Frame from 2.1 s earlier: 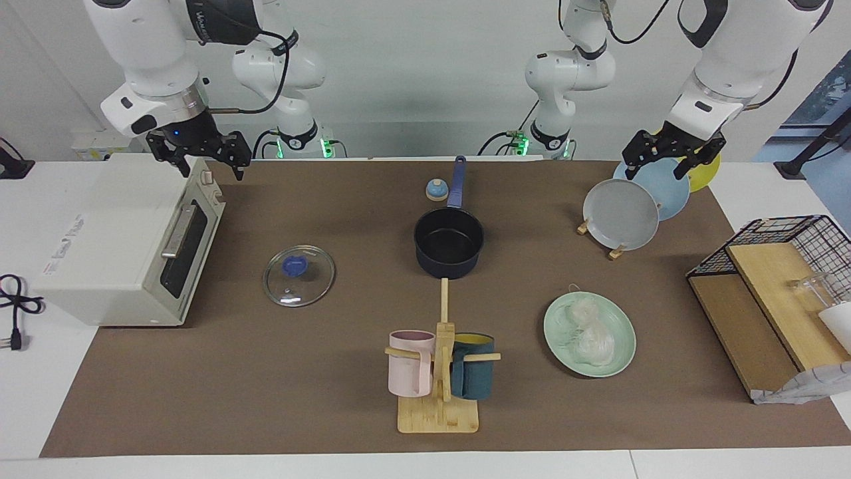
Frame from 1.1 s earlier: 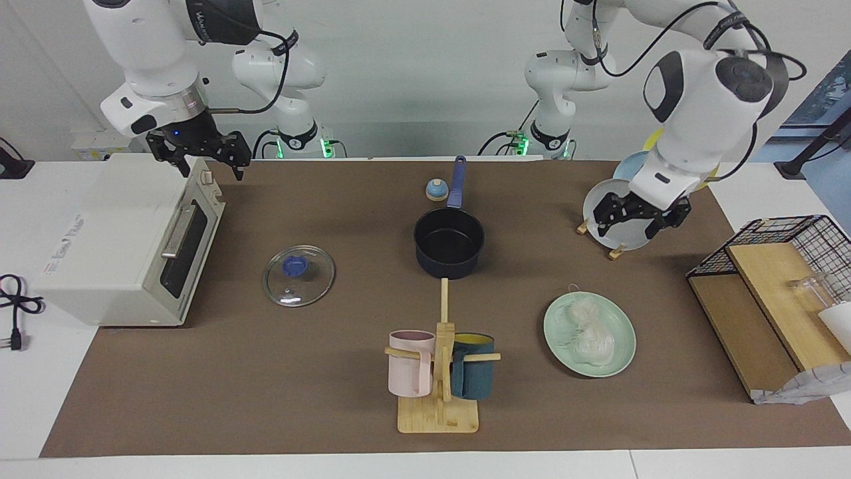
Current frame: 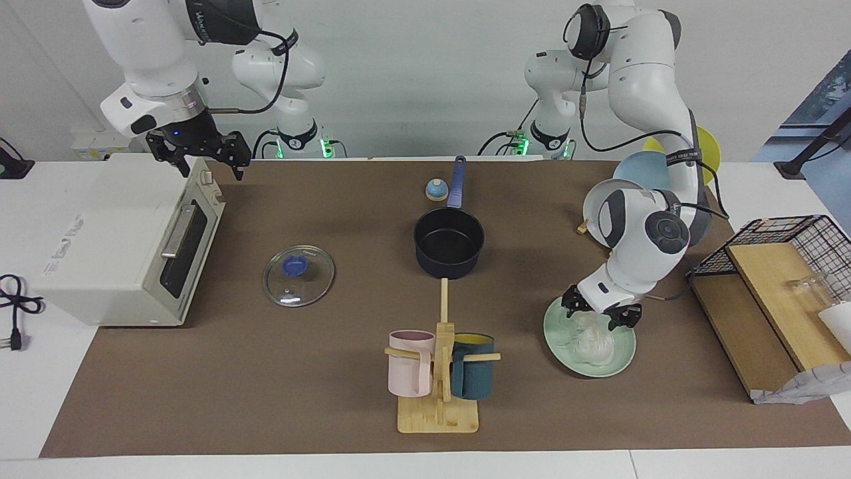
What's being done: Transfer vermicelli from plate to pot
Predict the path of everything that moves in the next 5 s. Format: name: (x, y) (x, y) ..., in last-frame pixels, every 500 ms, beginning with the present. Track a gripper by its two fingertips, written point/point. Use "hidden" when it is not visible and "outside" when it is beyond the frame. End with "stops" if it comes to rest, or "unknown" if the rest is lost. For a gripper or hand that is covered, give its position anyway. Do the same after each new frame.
white vermicelli bundle: (589, 334) (590, 335) (592, 330) (567, 254) (474, 218) (449, 231) (448, 245) stops
robot's left gripper: (573, 316)/(611, 328) (582, 321)/(607, 329) (590, 312)/(600, 315) (563, 236)/(573, 237) (470, 200)/(480, 201) (445, 220)/(454, 221) (443, 241)/(451, 242) (463, 235)/(496, 238) (568, 220)/(610, 219) (612, 197)/(656, 197) (609, 182)/(654, 182)
robot's right gripper: (189, 174)/(238, 177) (189, 174)/(238, 177) (194, 174)/(243, 177) (222, 204)/(268, 202) (269, 254)/(309, 249) (277, 269)/(315, 263) (281, 273)/(318, 265) (280, 275)/(316, 265) (281, 275)/(311, 267) stops

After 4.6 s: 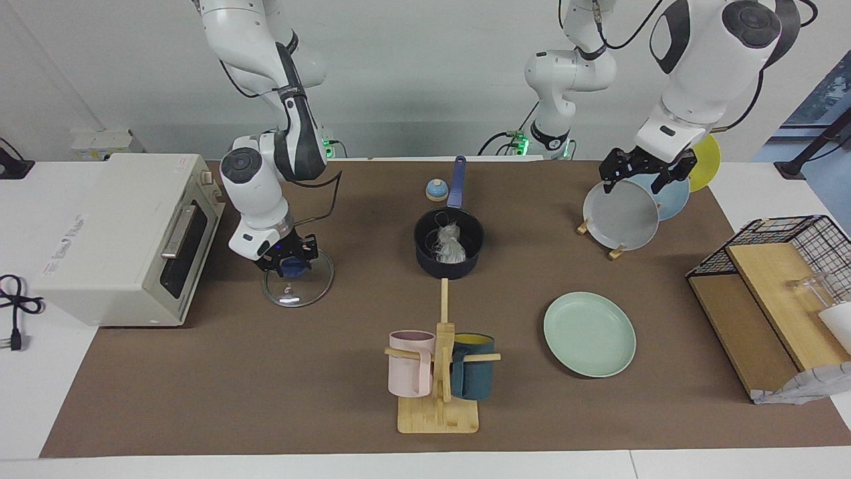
glass lid with blue knob: (296, 275) (309, 266) (350, 248) (420, 223) (447, 224) (448, 228) stops
robot's right gripper: (283, 275)/(308, 268) (282, 268)/(308, 262) (346, 240)/(373, 236) (408, 215)/(435, 212) (435, 218)/(461, 216) (438, 223)/(463, 220) (438, 224)/(463, 221) (439, 225)/(464, 222) (439, 227)/(464, 224) (437, 231)/(462, 227) (444, 228)/(461, 226)

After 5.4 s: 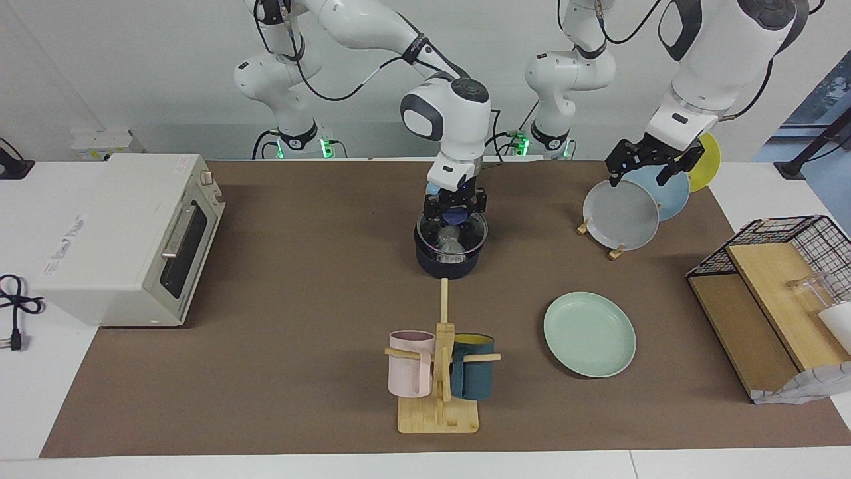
robot's right gripper: (445, 228)/(461, 226) (443, 232)/(460, 229) (431, 245)/(448, 243) (435, 240)/(452, 239) (441, 232)/(458, 230) (442, 231)/(459, 230) (437, 233)/(459, 231) (423, 234)/(459, 231) (412, 233)/(451, 232) (394, 236)/(433, 236) (315, 225)/(358, 229)

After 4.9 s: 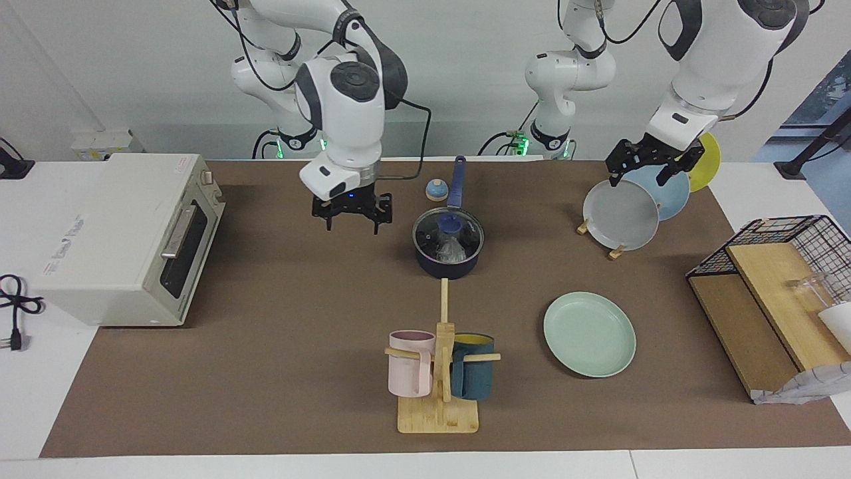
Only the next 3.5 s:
robot's right gripper: (333, 228)/(375, 232) (235, 184)/(283, 188) (192, 178)/(240, 179) (191, 182)/(238, 183) (183, 183)/(230, 184) (184, 185)/(231, 186) (181, 181)/(228, 182) (181, 176)/(229, 177)

